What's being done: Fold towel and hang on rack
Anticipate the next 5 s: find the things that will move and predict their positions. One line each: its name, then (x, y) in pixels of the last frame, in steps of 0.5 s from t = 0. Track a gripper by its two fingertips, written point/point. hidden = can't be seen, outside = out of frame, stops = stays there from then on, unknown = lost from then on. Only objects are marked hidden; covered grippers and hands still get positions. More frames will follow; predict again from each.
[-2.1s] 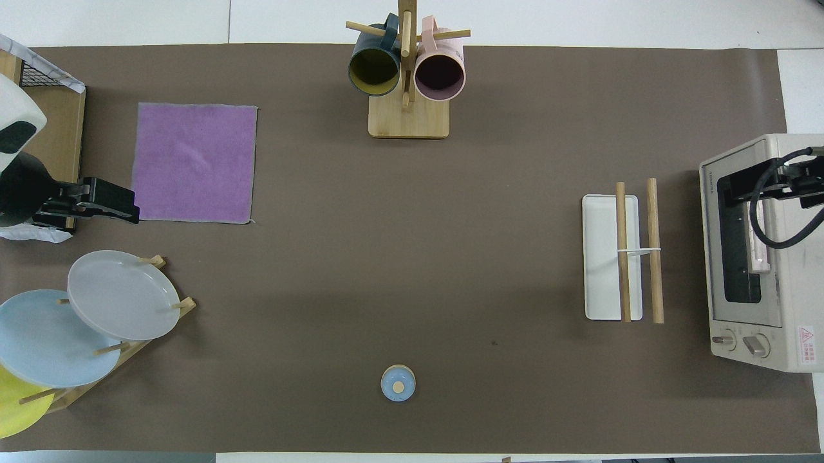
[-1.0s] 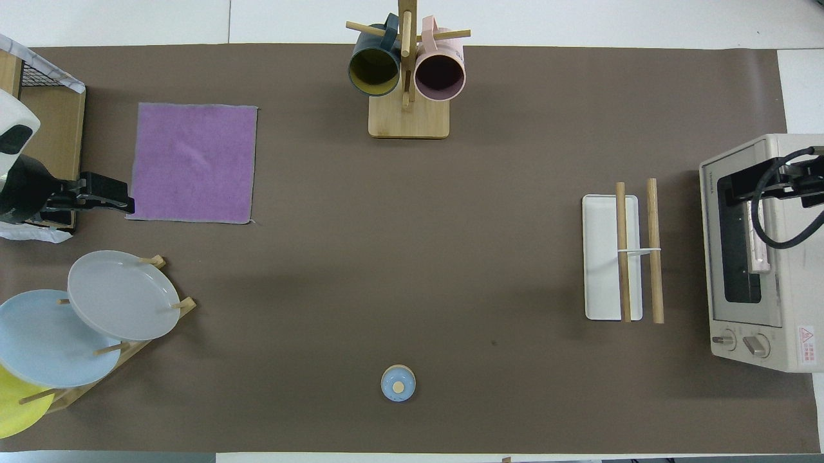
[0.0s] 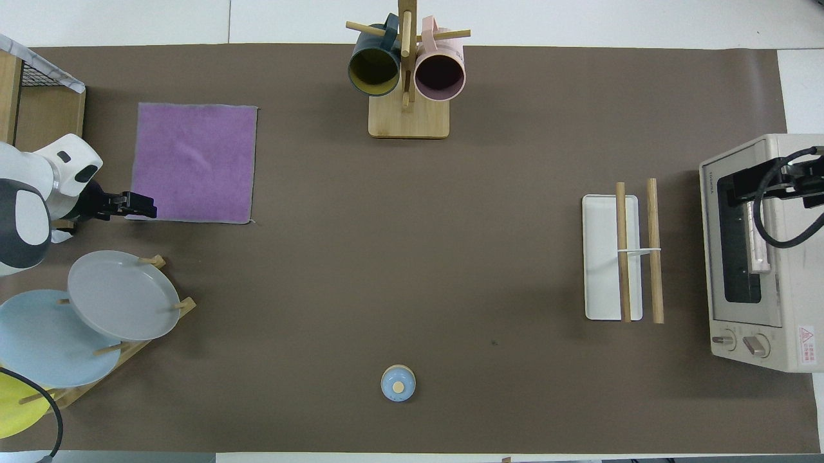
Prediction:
purple and grey towel: (194, 163) (194, 163) (194, 163) (194, 163) (194, 163) (194, 163) (195, 163) (200, 159) (217, 160) (229, 167) (228, 171)
robot's left gripper: (151, 211)/(108, 214) (154, 211)/(114, 214) (156, 209)/(118, 210) (151, 208)/(123, 208) (148, 208)/(127, 208) (143, 207)/(137, 207) (140, 201)/(139, 201) (157, 180)/(156, 180) (194, 184)/(193, 183) (224, 213)/(223, 212) (227, 218)/(206, 209)

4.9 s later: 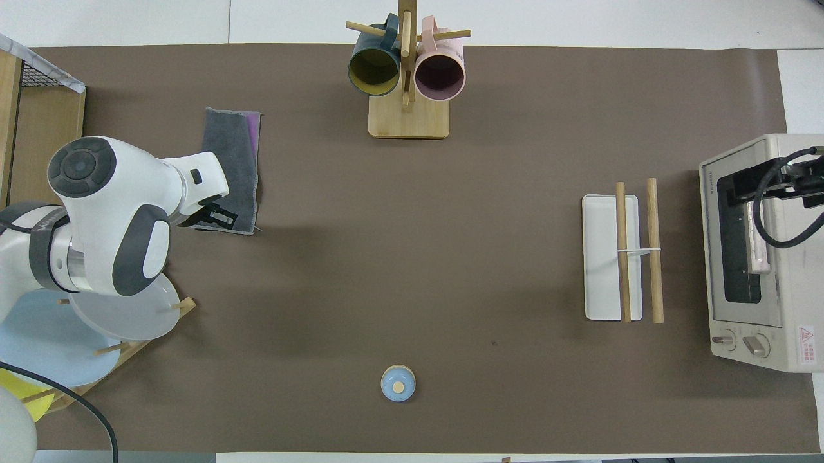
purple and grey towel: (228, 171) (228, 171) (228, 171) (228, 171) (228, 171) (228, 171) (227, 171) (220, 169) (224, 190) (279, 180) (371, 189)
robot's left gripper: (225, 216)/(211, 211) (207, 207)/(161, 193) (202, 189)/(161, 183) (217, 194)/(181, 188) (218, 198)/(188, 194) (213, 198)/(196, 195) (211, 197)/(209, 197) (201, 185)/(200, 185) (215, 175)/(213, 175) (275, 172)/(273, 174) (365, 167)/(365, 169)
robot's right gripper: (805, 198)/(734, 198) (805, 198)/(734, 198) (805, 198)/(734, 198) (805, 198)/(734, 198) (810, 199)/(739, 197) (816, 201)/(745, 198) (797, 202)/(726, 202) (773, 204)/(707, 203) (685, 216)/(629, 202) (596, 241)/(559, 193) (501, 230)/(494, 156)

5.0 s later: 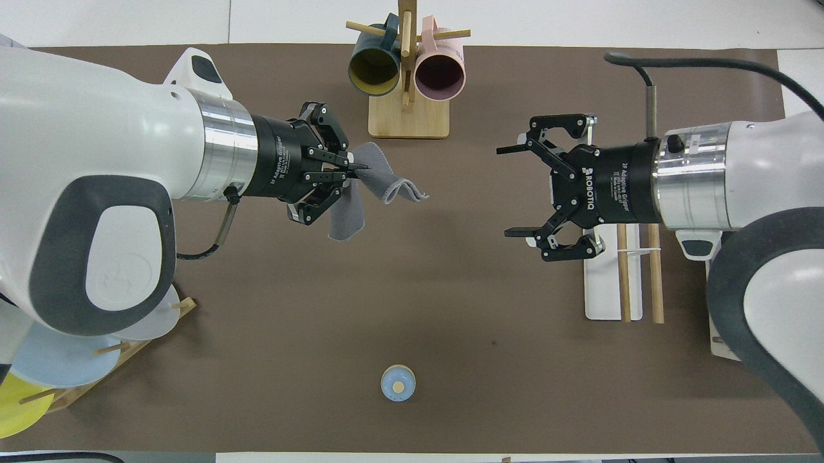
purple and grey towel: (368, 188) (405, 199) (418, 202) (414, 201) (408, 205) (408, 206) (442, 219) (483, 245) (527, 254) (552, 253) (582, 243)
robot's left gripper: (361, 167)/(360, 170) (406, 169)/(406, 172) (410, 176)/(410, 179) (410, 176)/(410, 178) (410, 176)/(410, 179) (410, 174)/(410, 182) (403, 146)/(408, 211) (380, 146)/(385, 217) (314, 164)/(299, 225) (238, 166)/(208, 214) (177, 183)/(122, 203)
robot's right gripper: (506, 230)/(498, 156) (464, 241)/(460, 168) (453, 234)/(451, 161) (440, 232)/(435, 180) (435, 207)/(435, 206) (435, 207)/(435, 206) (447, 226)/(447, 225) (511, 245)/(510, 244) (563, 245)/(561, 245) (593, 239)/(592, 239) (624, 225)/(623, 226)

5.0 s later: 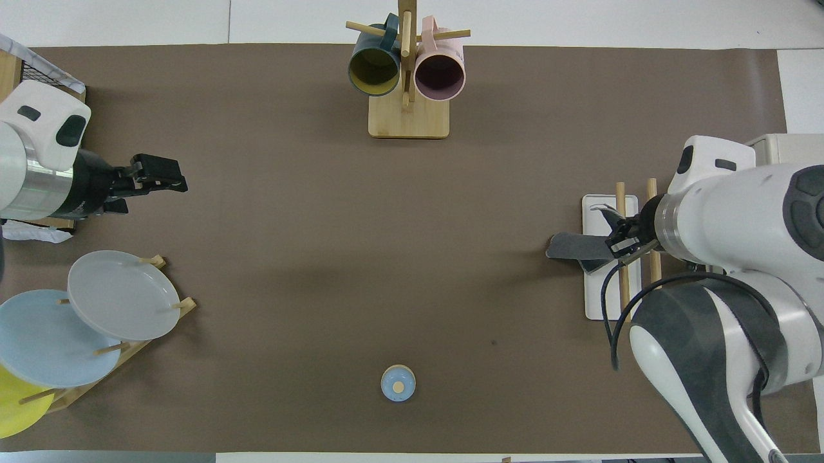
purple and grey towel: (586, 243) (542, 245) (600, 227) (599, 236) (608, 238) (621, 241) (631, 242) (623, 244) stops
robot's left gripper: (183, 183)/(129, 205) (139, 184)/(72, 192) (155, 202)/(88, 206) (157, 204)/(91, 208) (156, 205)/(90, 210) (158, 208)/(91, 212) (155, 208)/(89, 213) stops
robot's right gripper: (625, 226)/(625, 227) (574, 220)/(573, 221) (640, 208)/(639, 209) (633, 215)/(632, 216) (649, 220)/(648, 221) (678, 226)/(677, 227) (699, 228)/(699, 229) (701, 228)/(693, 238) (718, 202)/(678, 246) (756, 197)/(695, 226) (808, 218)/(732, 224)

